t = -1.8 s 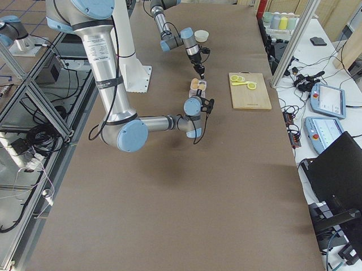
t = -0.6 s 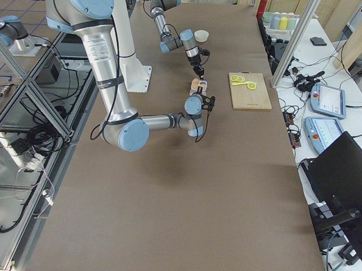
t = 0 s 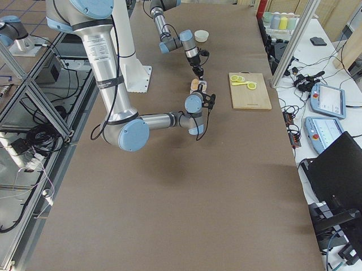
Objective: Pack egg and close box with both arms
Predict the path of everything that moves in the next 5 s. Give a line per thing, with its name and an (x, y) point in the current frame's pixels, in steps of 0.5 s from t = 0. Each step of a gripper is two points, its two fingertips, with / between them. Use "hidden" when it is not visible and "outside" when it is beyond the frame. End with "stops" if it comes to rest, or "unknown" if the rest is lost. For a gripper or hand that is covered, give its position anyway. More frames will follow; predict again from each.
robot's right gripper: (199, 93)/(199, 93) (200, 89)/(199, 90) (200, 86)/(200, 87) (201, 82)/(201, 82) (202, 79)/(202, 79) (202, 76)/(201, 77) (200, 75)/(200, 75) (200, 73)/(200, 74) (200, 71)/(200, 75) stops

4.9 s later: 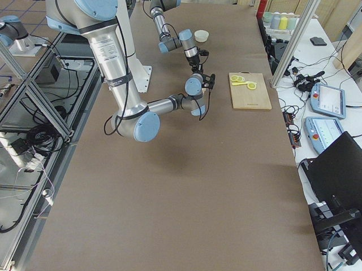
robot's left gripper: (201, 82)/(201, 82) (201, 82)/(201, 82) (201, 82)/(201, 82) (201, 82)/(201, 82) (202, 81)/(202, 81) (201, 76)/(201, 76) (203, 70)/(204, 70) (202, 58)/(208, 59) (203, 40)/(209, 41) (207, 25)/(212, 27) (208, 11)/(211, 14)
robot's right gripper: (200, 69)/(199, 77) (200, 69)/(199, 77) (200, 69)/(199, 77) (200, 69)/(199, 77) (200, 69)/(199, 76) (201, 70)/(200, 77) (208, 74)/(205, 86) (216, 82)/(214, 97) (224, 104)/(223, 120) (220, 134)/(222, 151) (216, 158)/(221, 175)

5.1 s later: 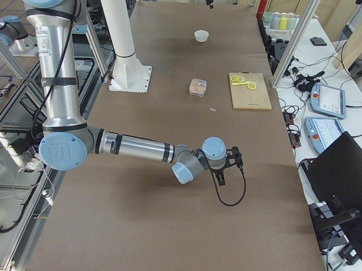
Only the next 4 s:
robot's left gripper: (207, 8)/(211, 11) outside/(204, 2) outside/(195, 0) outside outside outside stops
robot's right gripper: (216, 163)/(221, 180) (212, 176)/(217, 194) (204, 170)/(208, 189) (193, 155)/(197, 173) (191, 156)/(194, 175) (193, 158)/(195, 177) stops

